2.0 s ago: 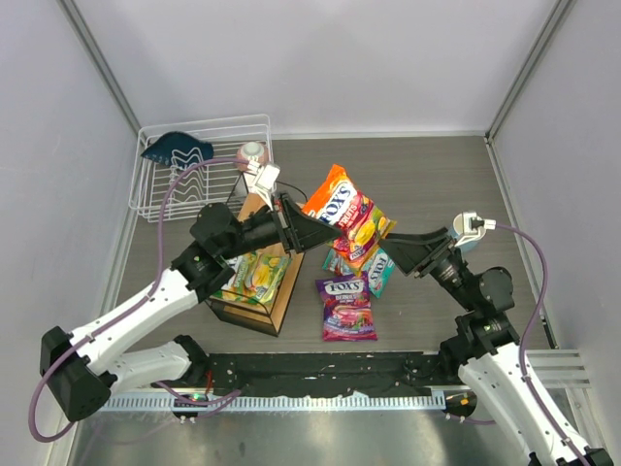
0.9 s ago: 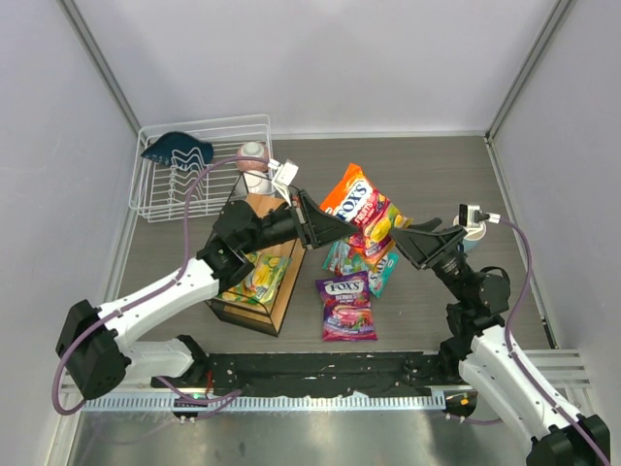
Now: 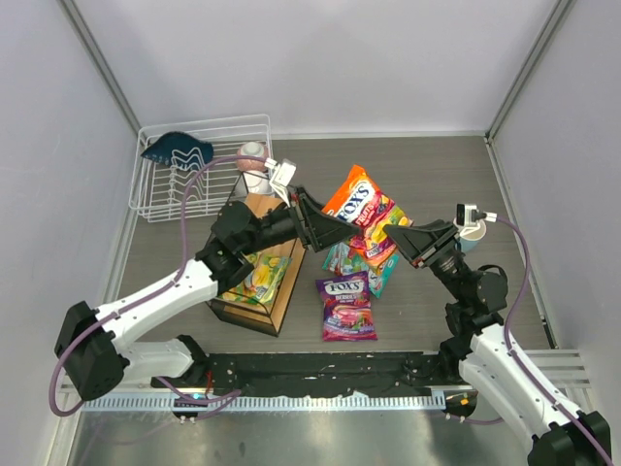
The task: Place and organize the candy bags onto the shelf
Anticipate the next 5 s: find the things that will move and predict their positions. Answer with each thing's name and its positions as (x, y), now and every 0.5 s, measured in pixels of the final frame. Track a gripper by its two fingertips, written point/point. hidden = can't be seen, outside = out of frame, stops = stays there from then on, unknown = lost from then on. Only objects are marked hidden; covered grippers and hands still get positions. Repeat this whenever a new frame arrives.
orange Fox's candy bag: (367, 216) (363, 218) (336, 217) (298, 220) (283, 210) (276, 211) (270, 215) stops
robot's left gripper: (354, 219)/(358, 227) (329, 209)/(339, 221) (260, 200)/(279, 220) (238, 211)/(262, 230) (223, 212)/(248, 228) stops
robot's right gripper: (385, 225)/(383, 224) (383, 226)/(381, 225) (360, 221)/(360, 221) (313, 219)/(314, 219) (297, 203)/(299, 204) (290, 209)/(292, 210) (284, 210)/(286, 211) (280, 212)/(281, 213) (278, 210)/(283, 214) (281, 211)/(291, 215) (280, 212)/(292, 216)

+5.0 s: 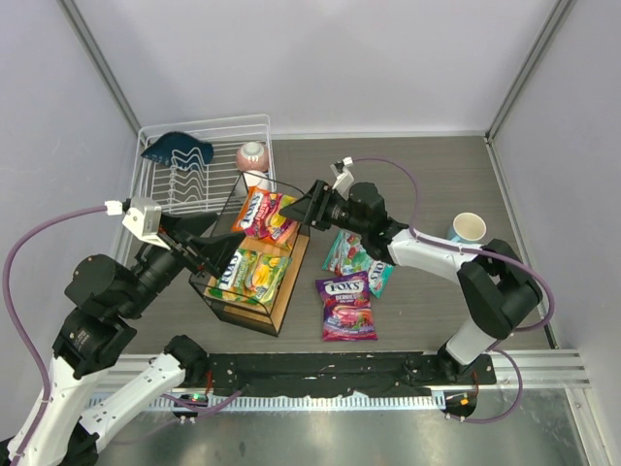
robot's left gripper: (219, 214)/(245, 230) (219, 214)/(245, 230) (219, 214)/(246, 231) (217, 217)/(245, 233) (215, 217)/(243, 233) (212, 218)/(241, 232) (210, 218)/(240, 233) stops
robot's right gripper: (280, 212)/(292, 216) (288, 215)/(303, 219) (307, 219)/(325, 221) (256, 260)/(262, 257) (237, 268)/(242, 266) (232, 270)/(236, 268) (234, 270)/(239, 268) (236, 270)/(241, 267) (229, 275)/(234, 273) (231, 286)/(236, 286) (232, 285)/(238, 285)

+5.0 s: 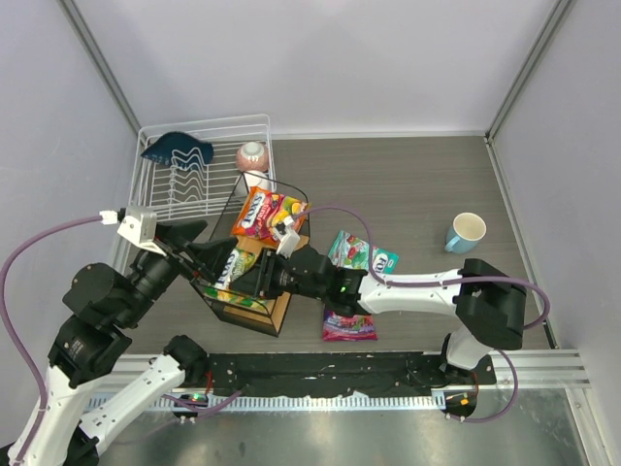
purple Fox's candy bag: (346, 308) (346, 308) (346, 308) (346, 308) (346, 308) (346, 308) (346, 308) (346, 308) (346, 307) (347, 304) (350, 291)
robot's left gripper: (207, 221)/(237, 235) (208, 221)/(237, 236) (207, 221)/(236, 236) (206, 221)/(236, 236) (222, 221)/(250, 236) (230, 222)/(257, 237) (238, 221)/(264, 236) (239, 221)/(264, 236) (239, 221)/(265, 236) (241, 222)/(267, 238) (282, 221)/(304, 240)
robot's right gripper: (232, 285)/(238, 285) (233, 282)/(239, 282) (235, 283)/(242, 280) (257, 267)/(266, 264) (344, 287)/(361, 291) (366, 302)/(387, 314) (363, 295)/(380, 307) (359, 295)/(376, 305) (362, 296)/(374, 303) (362, 298)/(362, 298) (359, 281)/(359, 281)

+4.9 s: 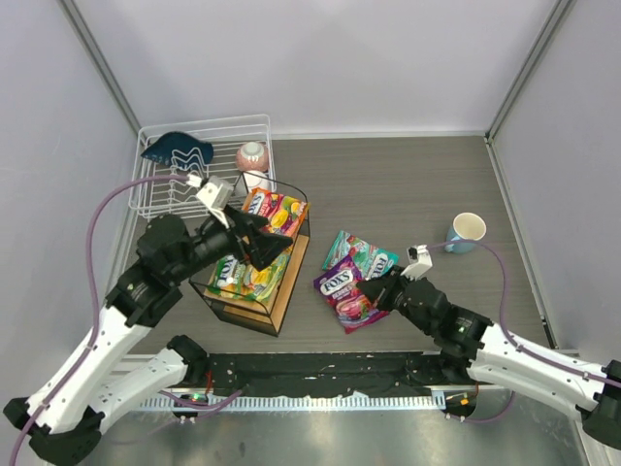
purple Fox's candy bag: (350, 294) (349, 280) (347, 276) (340, 278) (325, 276) (316, 274) (310, 266) (307, 262) (311, 259) (309, 257) (315, 253)
robot's left gripper: (269, 220)/(292, 238) (297, 226)/(312, 251) (306, 235)/(315, 265) (313, 237)/(320, 264) (318, 247)/(321, 264) (317, 256)/(317, 256) (310, 251)/(310, 251) (301, 244)/(301, 245) (299, 242)/(299, 242) (291, 236)/(291, 236) (290, 237)/(290, 237)
robot's right gripper: (359, 284)/(359, 284) (361, 272)/(361, 272) (358, 267)/(358, 267) (352, 268)/(352, 268) (338, 266)/(338, 266) (333, 263)/(333, 263) (345, 261)/(361, 249) (341, 275)/(355, 258) (319, 285)/(325, 265) (331, 283)/(332, 260) (323, 280)/(326, 261)

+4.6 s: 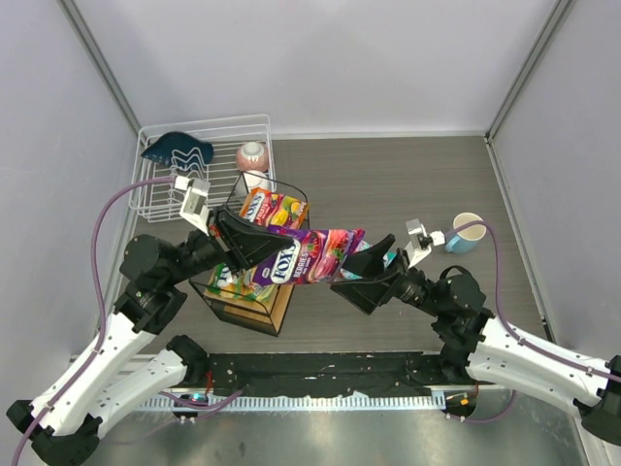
purple Fox's candy bag: (308, 256) (318, 252) (328, 248) (338, 244) (358, 239) (352, 257) (329, 265) (307, 281) (294, 288) (284, 292) (278, 295)
robot's left gripper: (290, 237)/(290, 237) (289, 235)/(289, 236) (286, 226)/(290, 239) (256, 209)/(276, 232) (216, 216)/(247, 236) (203, 227)/(237, 246) (203, 229)/(237, 248) (202, 232)/(236, 251) stops
robot's right gripper: (332, 283)/(334, 259) (324, 276)/(325, 263) (324, 271)/(325, 268) (349, 263)/(350, 260) (366, 263)/(368, 264) (353, 272)/(356, 273) (332, 280)/(334, 281) (306, 293)/(309, 294) (290, 298)/(293, 298) (282, 304)/(284, 305) (277, 304)/(279, 305)

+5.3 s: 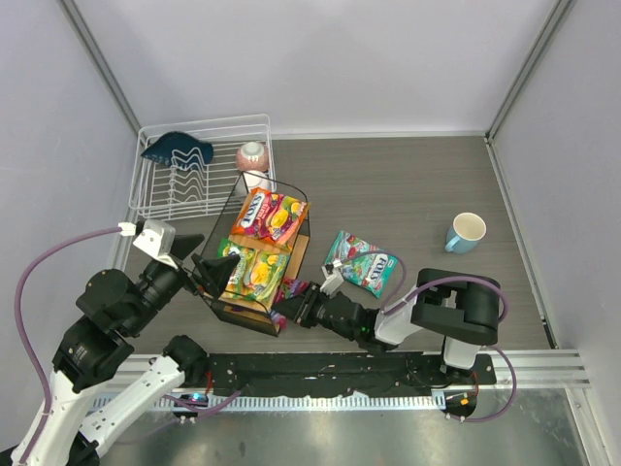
purple Fox's candy bag: (274, 296) (269, 295) (276, 278) (276, 270) (275, 264) (275, 262) stops
robot's right gripper: (274, 306)/(276, 307) (272, 306)/(275, 307) (282, 286)/(284, 287) (283, 274)/(285, 275) (281, 269)/(283, 271) (282, 265)/(284, 267) (282, 263)/(288, 267) (288, 262)/(296, 268) (305, 261)/(317, 267) (353, 261)/(374, 276) (370, 275)/(397, 293)

